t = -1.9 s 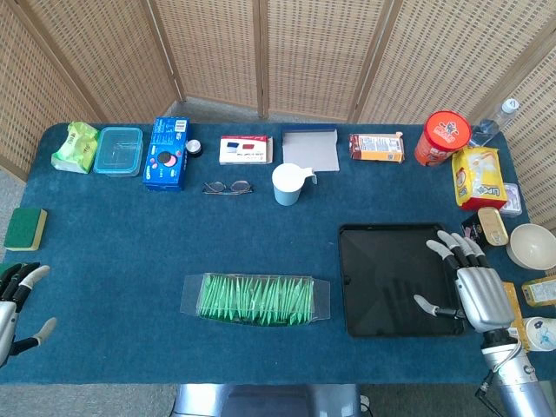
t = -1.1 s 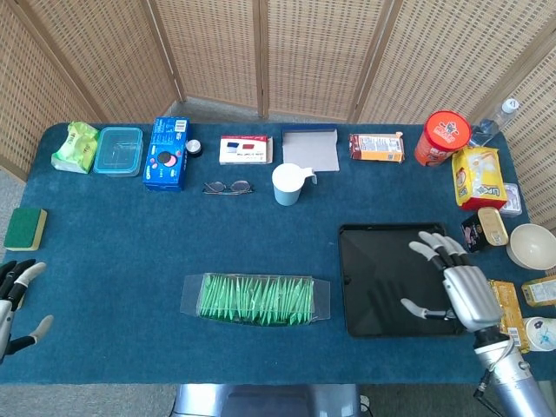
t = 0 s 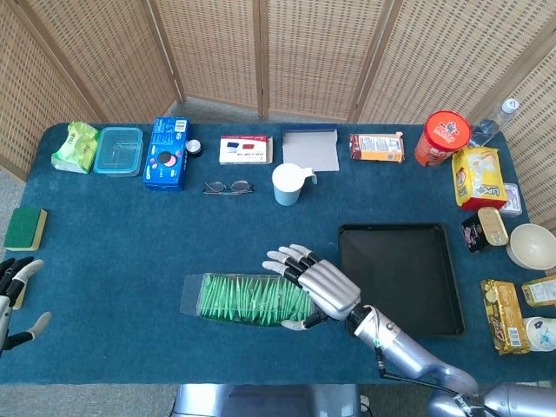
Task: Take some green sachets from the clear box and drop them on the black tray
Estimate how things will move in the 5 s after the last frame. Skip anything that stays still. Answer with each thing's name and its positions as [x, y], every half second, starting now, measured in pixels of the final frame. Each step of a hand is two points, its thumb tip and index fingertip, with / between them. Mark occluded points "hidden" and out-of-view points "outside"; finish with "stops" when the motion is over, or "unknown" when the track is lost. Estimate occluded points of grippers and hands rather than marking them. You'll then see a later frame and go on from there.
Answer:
clear box of green sachets: [255, 299] [255, 299] [255, 299] [255, 298] [255, 297] [256, 294] [257, 292] [261, 288] [266, 283] [270, 275] [270, 272]
green sachet: [262, 301] [262, 301] [262, 301] [262, 301] [262, 301] [262, 300] [263, 299] [267, 297] [272, 295] [275, 290] [275, 290]
green sachet: [267, 301] [267, 301] [267, 301] [267, 301] [267, 301] [267, 300] [267, 299] [271, 297] [276, 295] [280, 290] [280, 290]
green sachet: [271, 301] [271, 301] [271, 301] [271, 301] [271, 301] [271, 300] [272, 299] [275, 297] [280, 295] [284, 290] [284, 290]
left hand: [49, 314]/[43, 262] [43, 312]/[36, 260] [41, 314]/[33, 262] stops
right hand: [282, 323]/[263, 264] [276, 327]/[256, 268] [274, 321]/[255, 262] [280, 288]/[265, 248] [286, 274]/[272, 247] [289, 268]/[282, 255] [292, 261]/[290, 255] [295, 258]/[294, 253] [300, 251]/[299, 246] [307, 244]/[299, 235] [318, 231]/[307, 206]

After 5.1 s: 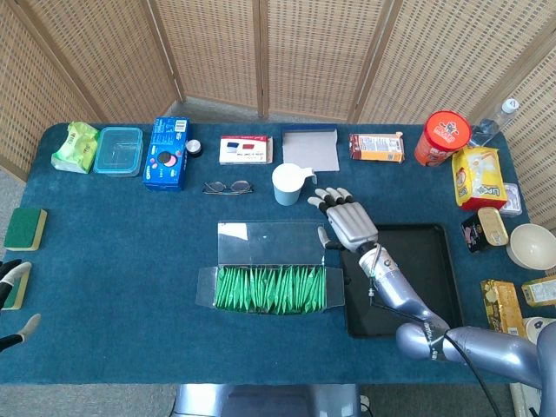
right hand: [320, 228]/[308, 201] [308, 246]/[300, 207] [303, 282]/[281, 250] [299, 293]/[273, 266] [302, 298]/[272, 277] [298, 300]/[267, 284] [293, 299]/[260, 281] [288, 296]/[258, 280] [284, 294]/[261, 281] stops

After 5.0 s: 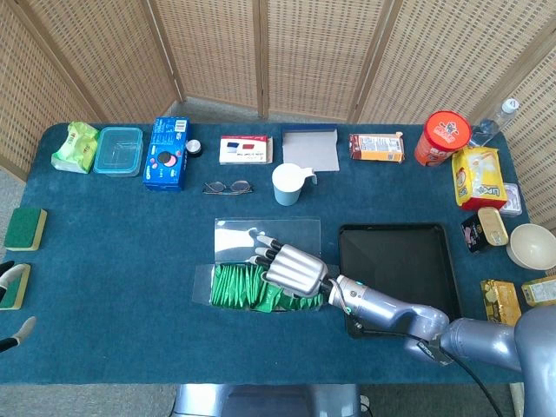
green sachet: [271, 293] [279, 286] [304, 256] [347, 237] [378, 234] [368, 239] [349, 243] [377, 252] stops
green sachet: [275, 293] [281, 288] [303, 260] [344, 244] [375, 241] [379, 255] [378, 278] [380, 286] stops
green sachet: [278, 293] [282, 288] [305, 263] [362, 265] [397, 270] stops
left hand: [35, 318]/[25, 267] [36, 317]/[26, 265] [38, 316]/[27, 263] [41, 314]/[31, 261] [44, 313]/[34, 260] [43, 314]/[33, 261] [41, 315]/[32, 262] [38, 316]/[28, 263] [36, 323]/[26, 270] [40, 331]/[32, 279] [42, 331]/[32, 279]
right hand: [283, 292]/[264, 281] [293, 285]/[276, 271] [321, 259]/[311, 247] [370, 250]/[360, 232] [402, 253]/[394, 231] [404, 257]/[391, 225] [403, 257]/[380, 205] [412, 260]/[398, 203] [433, 276]/[435, 215] [446, 300]/[457, 240] [448, 306]/[463, 247]

